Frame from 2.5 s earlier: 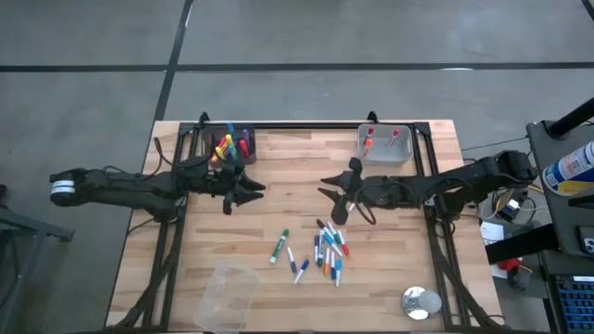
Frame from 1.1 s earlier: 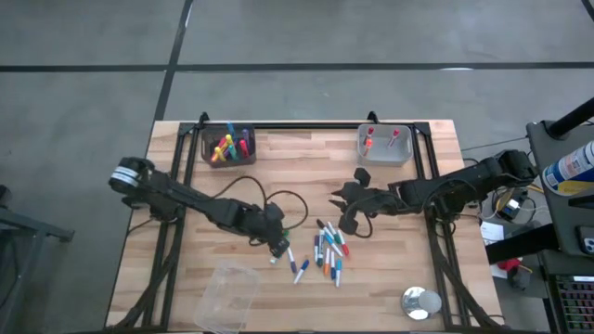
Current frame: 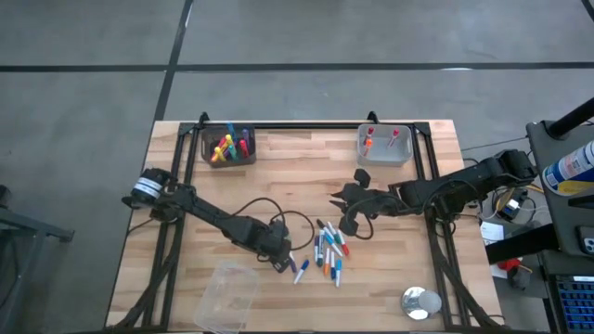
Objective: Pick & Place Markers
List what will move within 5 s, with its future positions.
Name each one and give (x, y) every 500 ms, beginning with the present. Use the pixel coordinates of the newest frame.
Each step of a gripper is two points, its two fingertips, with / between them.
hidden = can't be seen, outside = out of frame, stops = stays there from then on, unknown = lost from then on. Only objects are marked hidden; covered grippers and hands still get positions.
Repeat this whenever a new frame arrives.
thick green marker: hidden hidden (286, 205) (289, 197) (296, 188) (299, 186) (301, 185) (301, 186) (301, 186) (302, 184) (314, 173)
robot's left gripper: (276, 247)/(281, 254) (276, 244)/(278, 247) (281, 218)/(283, 221) (284, 195)/(286, 199) (294, 190)/(295, 195) (296, 189)/(298, 193) (298, 188)/(299, 192) (297, 189)/(298, 193) (297, 189)/(298, 194) (296, 186)/(298, 193) (289, 186)/(291, 194)
robot's right gripper: (330, 201)/(331, 197) (329, 201)/(330, 197) (321, 198)/(323, 194) (311, 200)/(312, 188) (307, 190)/(307, 177) (306, 185)/(307, 171) (304, 184)/(304, 171) (301, 182)/(302, 173) (301, 184)/(301, 177) (302, 182)/(302, 177) (310, 169)/(312, 165)

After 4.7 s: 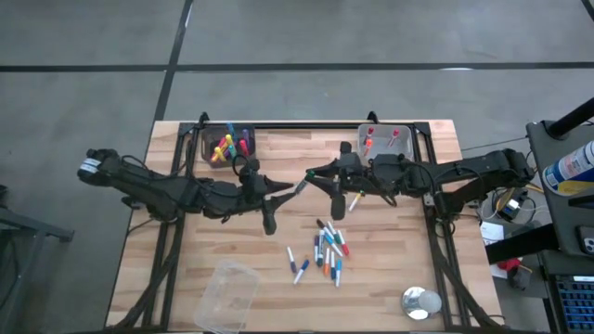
thick green marker: (303, 183) (320, 167) (349, 158) (365, 156) hidden hidden hidden hidden hidden hidden hidden
robot's left gripper: (293, 184)/(296, 191) (287, 189)/(289, 197) (284, 201)/(286, 208) (285, 208)/(286, 215) stops
robot's right gripper: (305, 178)/(306, 173) (318, 162)/(321, 158) (346, 150)/(349, 148) (370, 151)/(374, 150) (388, 146)/(392, 146) (390, 136)/(394, 136) (398, 144)/(401, 144) (402, 146)/(406, 146) stops

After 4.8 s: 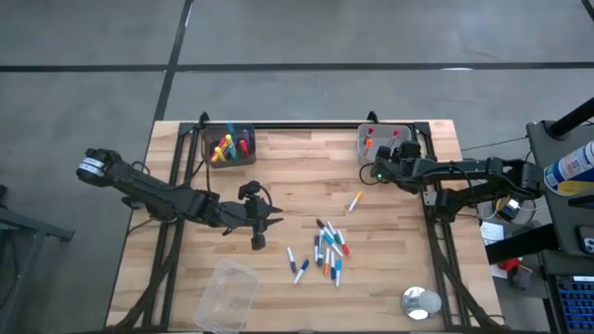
thick red marker: (368, 138) (368, 138) (368, 138) (368, 138) (368, 138) (367, 137) (368, 139) (380, 145) (384, 147) stops
robot's right gripper: (402, 145)/(407, 146) (402, 145)/(407, 146) (401, 145)/(408, 147) (401, 145)/(408, 146) (399, 140)/(407, 141) (398, 134)/(406, 135) (396, 134)/(402, 135) (359, 159)/(362, 155) (338, 202)/(338, 197) (332, 230)/(332, 227) (340, 250)/(339, 246)

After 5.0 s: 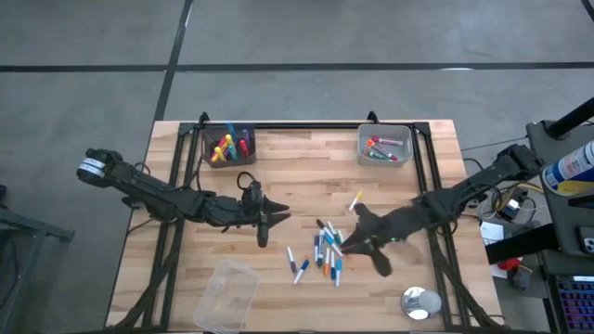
white marker with black cap: (325, 229) hidden hidden hidden hidden hidden hidden hidden (333, 225) (336, 218) (336, 218)
white marker with purple cap: (316, 249) hidden hidden hidden (302, 251) (302, 251) hidden hidden (302, 251) stops
white marker with teal cap: (334, 233) hidden hidden (334, 233) (334, 233) hidden (334, 233) (335, 233) (338, 230) (351, 227) (351, 227)
white marker with light blue cap: (334, 245) hidden hidden hidden hidden (333, 243) (333, 243) (333, 243) (339, 238) stops
robot's left gripper: (289, 207)/(291, 213) (288, 217)/(289, 224) (285, 220)/(285, 226) (284, 224)/(284, 230) stops
robot's right gripper: (340, 250)/(339, 246) (327, 245)/(326, 241) (325, 247)/(320, 242) (324, 244)/(318, 239) (324, 242)/(319, 238) (300, 248)/(301, 241) (299, 244)/(302, 237) (301, 245)/(305, 238) (309, 228)/(310, 225) (329, 183)/(331, 180) (353, 146)/(356, 144)

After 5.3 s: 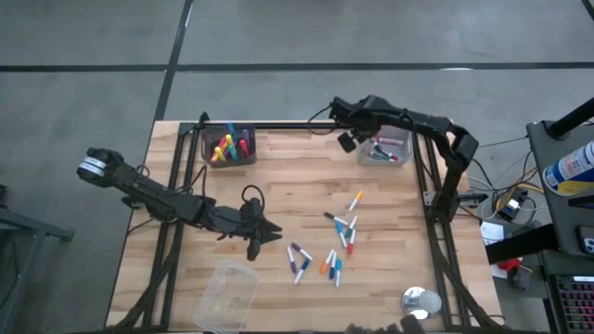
white marker with black cap: (336, 218) (336, 218) (336, 218) (336, 218) (336, 218) (336, 218) (336, 219) hidden hidden (287, 204) (280, 209)
robot's left gripper: (282, 230)/(282, 236) (281, 231)/(282, 237) (281, 231)/(282, 237) (281, 231)/(282, 237) (281, 231)/(282, 237) (281, 232)/(282, 237) (281, 231)/(282, 237) (283, 230)/(284, 236) (284, 224)/(285, 230) (288, 213)/(288, 220) (288, 207)/(288, 215)
robot's right gripper: (363, 136)/(367, 134) (368, 138)/(372, 135) (367, 143)/(378, 135) (340, 185)/(346, 175) (329, 215)/(333, 203) (332, 221)/(335, 209) (332, 221)/(334, 214) (327, 212)/(328, 210) (307, 195)/(308, 194) (283, 205)/(283, 203) (276, 211)/(276, 209)

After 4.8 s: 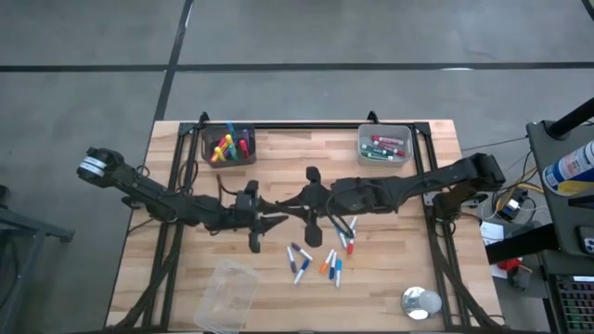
white marker with black cap: (282, 208) (278, 212) (280, 211) (255, 243) (239, 270) (237, 289) (239, 296) stops
robot's left gripper: (288, 208)/(289, 216) (288, 211)/(288, 214) (288, 216)/(288, 219) (268, 250)/(267, 252) (230, 279)/(231, 280) (226, 289)/(228, 291) (232, 294)/(234, 300) (264, 274)/(260, 284) (265, 268)/(259, 282) stops
robot's right gripper: (280, 210)/(280, 207) (274, 211)/(274, 209) (278, 214)/(278, 209) (292, 221)/(292, 209) (295, 223)/(295, 212) (296, 223)/(296, 213) (301, 225)/(301, 217) (323, 226)/(326, 220) (337, 225)/(341, 221) (340, 230)/(343, 225) (327, 234)/(330, 230)

